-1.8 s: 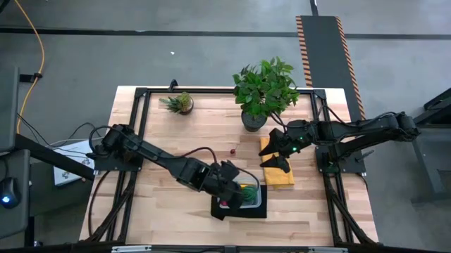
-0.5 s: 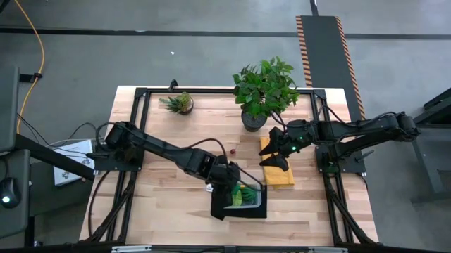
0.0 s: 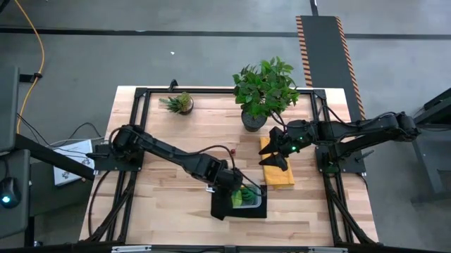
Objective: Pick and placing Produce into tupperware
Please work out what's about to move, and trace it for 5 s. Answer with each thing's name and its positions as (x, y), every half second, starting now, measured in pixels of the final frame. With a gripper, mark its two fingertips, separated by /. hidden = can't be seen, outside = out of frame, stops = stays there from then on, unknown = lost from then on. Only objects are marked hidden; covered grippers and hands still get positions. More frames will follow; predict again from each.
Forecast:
robot's left gripper: (230, 189)/(230, 194) (231, 190)/(231, 195) (231, 186)/(233, 195) (228, 186)/(230, 193) (229, 180)/(231, 187) (210, 154)/(212, 159) (187, 149)/(190, 153) (182, 149)/(185, 152) (180, 144)/(184, 146) (190, 141)/(193, 144) (203, 142)/(205, 146)
robot's right gripper: (259, 164)/(259, 155) (259, 163)/(259, 154) (259, 163)/(259, 154) (259, 163)/(259, 154) (258, 161)/(259, 153) (257, 159)/(258, 151) (256, 155)/(259, 148) (255, 149)/(259, 143) stops

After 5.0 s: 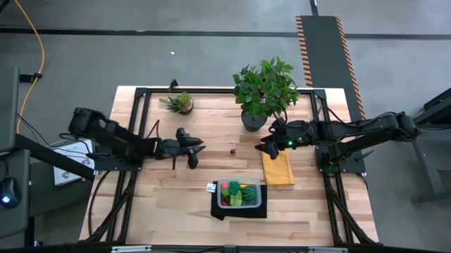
robot's left gripper: (203, 143)/(205, 146) (216, 148)/(217, 152) (223, 149)/(225, 156) (226, 144)/(229, 151) (229, 146)/(230, 153) (231, 147)/(232, 154) (234, 149)/(235, 156) (233, 148)/(235, 155) (234, 151)/(234, 153) (235, 151)/(235, 153) (238, 148)/(238, 150)

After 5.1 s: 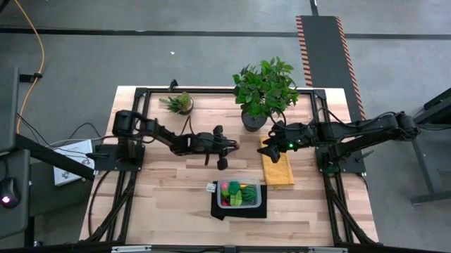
small dark red toy produce: (237, 147) (230, 145) (223, 164) (222, 178) (230, 187) (238, 193) hidden hidden (228, 200) hidden (230, 203)
robot's left gripper: (238, 147)/(238, 148) (232, 143)/(232, 145) (225, 162)/(225, 164) (221, 179)/(221, 181) (233, 187)/(232, 189) (235, 191)/(235, 193) (232, 189)/(232, 191) (231, 190)/(231, 192) (232, 190)/(232, 195) (238, 183)/(238, 187) (243, 147)/(243, 147)
robot's right gripper: (257, 151)/(262, 143) (257, 150)/(262, 143) (256, 150)/(261, 143) (255, 149)/(260, 143) (255, 149)/(260, 143) (255, 150)/(258, 143) (261, 152)/(262, 145) (263, 160)/(264, 152) (263, 161)/(264, 152) (263, 160)/(263, 152) (288, 141)/(284, 134)

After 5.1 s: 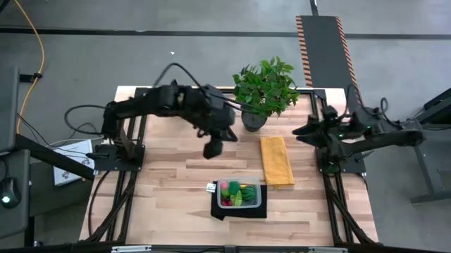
robot's left gripper: (238, 140)/(238, 140) (199, 115)/(199, 116) (159, 105)/(159, 105) (169, 129)/(169, 129) (180, 136)/(180, 136) (181, 139)/(181, 139) (182, 141)/(182, 141) (182, 149)/(182, 149) (182, 154)/(182, 154) stops
robot's right gripper: (294, 139)/(290, 133) (302, 133)/(302, 133) (307, 130)/(307, 130) (308, 131)/(308, 131) (308, 131)/(308, 131) (308, 132)/(308, 132) (307, 133)/(307, 133) (307, 133)/(307, 133) (307, 134)/(307, 134) (327, 124)/(327, 124) (323, 125)/(323, 125)

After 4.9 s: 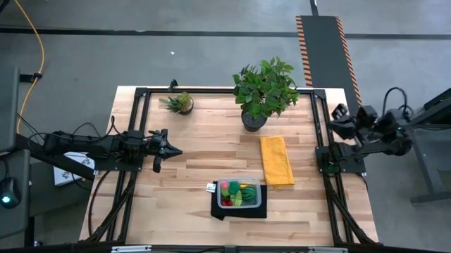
robot's right gripper: (327, 123)/(327, 123) (315, 132)/(315, 132) (308, 141)/(308, 141) (296, 147)/(296, 147) (285, 154)/(285, 154) stops

